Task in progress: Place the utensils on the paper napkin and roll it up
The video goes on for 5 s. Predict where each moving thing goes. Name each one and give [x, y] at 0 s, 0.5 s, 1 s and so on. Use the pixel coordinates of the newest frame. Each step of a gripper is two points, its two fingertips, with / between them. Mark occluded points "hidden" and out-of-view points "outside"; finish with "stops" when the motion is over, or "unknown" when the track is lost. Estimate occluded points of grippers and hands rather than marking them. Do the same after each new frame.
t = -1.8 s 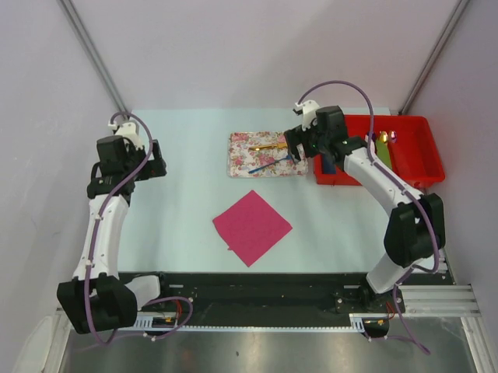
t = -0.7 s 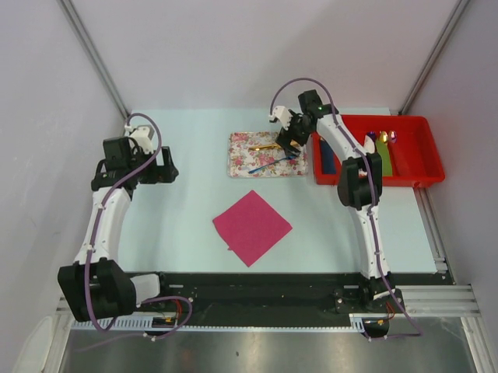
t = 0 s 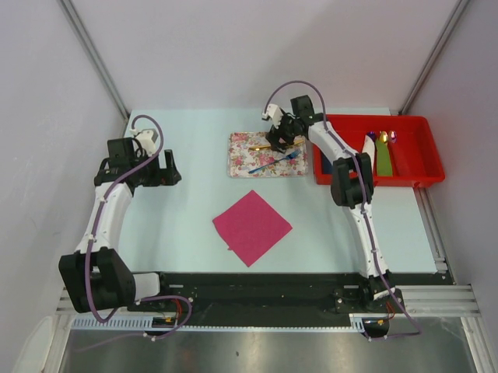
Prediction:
gold knife: [276, 146] [276, 146] [276, 147] [275, 150] [275, 149] [277, 148] [277, 148] [277, 147] [275, 146] [255, 172] [250, 183]
left gripper: [170, 150]/[180, 180] [170, 150]/[180, 180] [170, 149]/[180, 180] [170, 150]/[180, 180] [170, 150]/[179, 180] [170, 148]/[181, 178] [175, 143]/[187, 171] [182, 139]/[196, 167] [188, 138]/[206, 166] [209, 144]/[228, 176] [226, 180]/[234, 194]
right gripper: [274, 151]/[285, 151] [273, 152]/[283, 152] [274, 152]/[281, 152] [276, 152]/[279, 150] [276, 152]/[279, 149] [276, 151]/[279, 148] [276, 151]/[279, 148] [276, 149]/[279, 146] [274, 148]/[277, 145] [261, 171]/[258, 167] [259, 181]/[256, 177]

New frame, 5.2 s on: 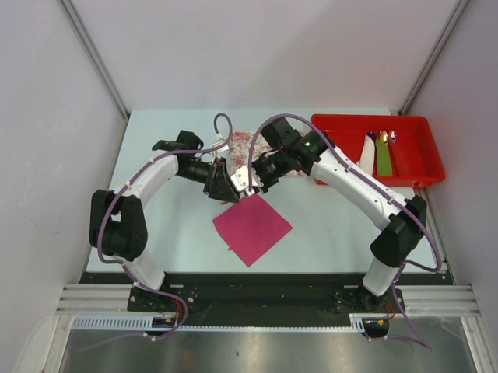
gold knife: [248, 187] [239, 194] [221, 159] [215, 162] [219, 165] [222, 167] [224, 169] [224, 169] [225, 170] [227, 172] [249, 202]
left gripper: [233, 194]/[237, 200] [234, 202]/[236, 207] [225, 180]/[223, 185] [225, 180]/[224, 184] [229, 182]/[228, 187] [231, 185]/[229, 189] [233, 186]/[231, 190] [233, 186]/[232, 190] [234, 188]/[233, 192] [240, 190]/[226, 207] [191, 169]/[211, 184]
right gripper: [258, 185]/[255, 180] [261, 206]/[243, 161] [275, 176]/[259, 162] [250, 178]/[234, 169] [238, 180]/[225, 173] [234, 180]/[223, 174] [230, 180]/[220, 175] [228, 180]/[221, 176] [227, 181]/[221, 177] [226, 182]/[223, 179] [251, 207]/[247, 206]

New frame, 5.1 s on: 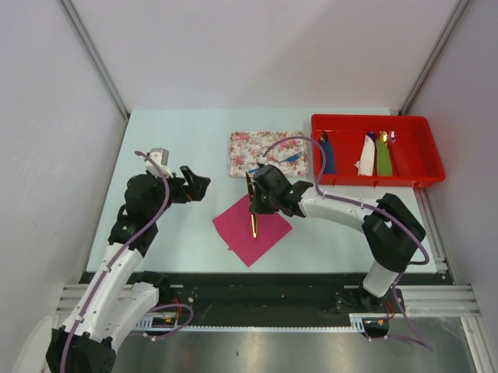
left gripper: [185, 166]/[209, 181] [189, 169]/[212, 186] [189, 167]/[213, 182] [188, 167]/[214, 182] [188, 167]/[214, 183] [189, 168]/[214, 183] [189, 168]/[214, 183] [189, 168]/[214, 184] [192, 167]/[216, 183] [200, 160]/[222, 179] [205, 160]/[228, 183]
right gripper: [254, 210]/[250, 209] [251, 204]/[247, 204] [254, 210]/[250, 209] [256, 212]/[252, 211] [258, 213]/[254, 212] [258, 215]/[253, 214] [259, 217]/[254, 216] [260, 215]/[253, 213] [268, 198]/[256, 194] [292, 150]/[281, 149] [292, 152]/[280, 152]

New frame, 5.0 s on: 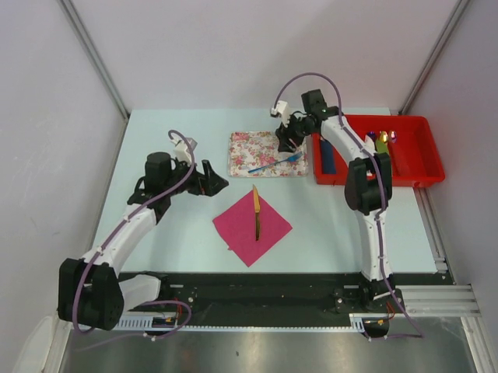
blue fork: [275, 163] [275, 163] [275, 162] [275, 161] [262, 172] [252, 189] [249, 192] [242, 184] [229, 171] [218, 165] [217, 167]
left gripper: [205, 160]/[228, 183] [204, 158]/[227, 183] [203, 152]/[226, 178] [202, 145]/[225, 170] [206, 155]/[224, 174] [222, 182]/[235, 197] [235, 204]/[242, 214] [239, 206]/[241, 210] [236, 193]/[235, 197] [230, 186]/[229, 190] [229, 188]/[227, 192]
right gripper: [293, 151]/[280, 151] [291, 164]/[282, 165] [289, 164]/[283, 163] [288, 162]/[284, 160] [279, 168]/[276, 165] [269, 181]/[265, 177] [265, 194]/[255, 179] [277, 177]/[256, 156] [273, 149]/[251, 138] [246, 160]/[227, 154] [234, 166]/[220, 161]

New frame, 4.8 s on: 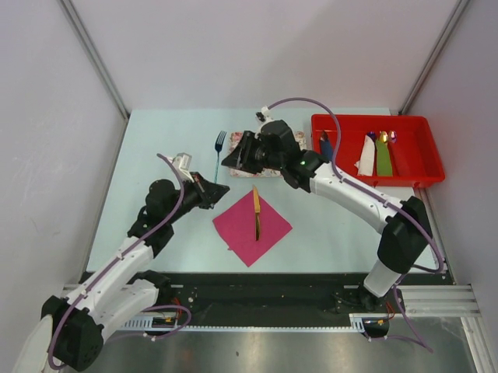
blue fork: [217, 166] [218, 168] [219, 170] [227, 175] [245, 207] [252, 213] stops
left gripper: [229, 186]/[227, 191] [229, 189]/[227, 194] [229, 190]/[228, 195] [207, 176]/[229, 193] [188, 170]/[214, 189] [185, 170]/[210, 189] [185, 169]/[211, 188] [186, 169]/[212, 188] [187, 169]/[213, 188] [188, 169]/[213, 188] [190, 178]/[212, 193]
right gripper: [237, 168]/[222, 162] [228, 164]/[217, 159] [224, 163]/[217, 159] [229, 166]/[225, 162] [246, 194]/[242, 193] [254, 201]/[250, 199] [252, 198]/[248, 197] [252, 201]/[248, 199] [253, 202]/[248, 201] [255, 202]/[248, 201] [258, 195]/[247, 194]

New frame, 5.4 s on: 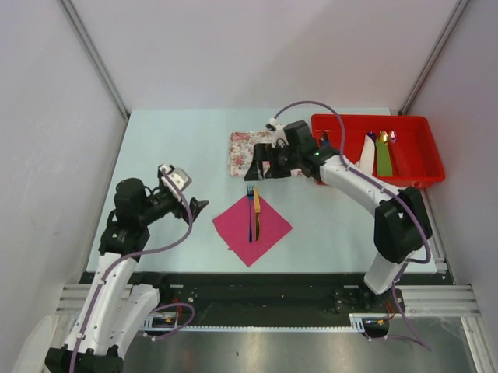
left gripper: [194, 198]/[208, 203] [219, 227]/[226, 233] [243, 247]/[242, 255] [252, 256]/[248, 263] [251, 260]/[248, 263] [251, 253]/[249, 256] [254, 231]/[252, 234] [256, 214]/[254, 217] [257, 213]/[256, 216] [256, 212]/[254, 216] [252, 211]/[251, 215]
right gripper: [261, 179]/[245, 179] [277, 194]/[260, 194] [281, 209]/[267, 206] [283, 213]/[270, 209] [284, 213]/[271, 208] [283, 213]/[271, 207] [281, 211]/[272, 206] [279, 215]/[273, 211] [275, 227]/[268, 223] [270, 232]/[264, 229] [268, 235]/[264, 233]

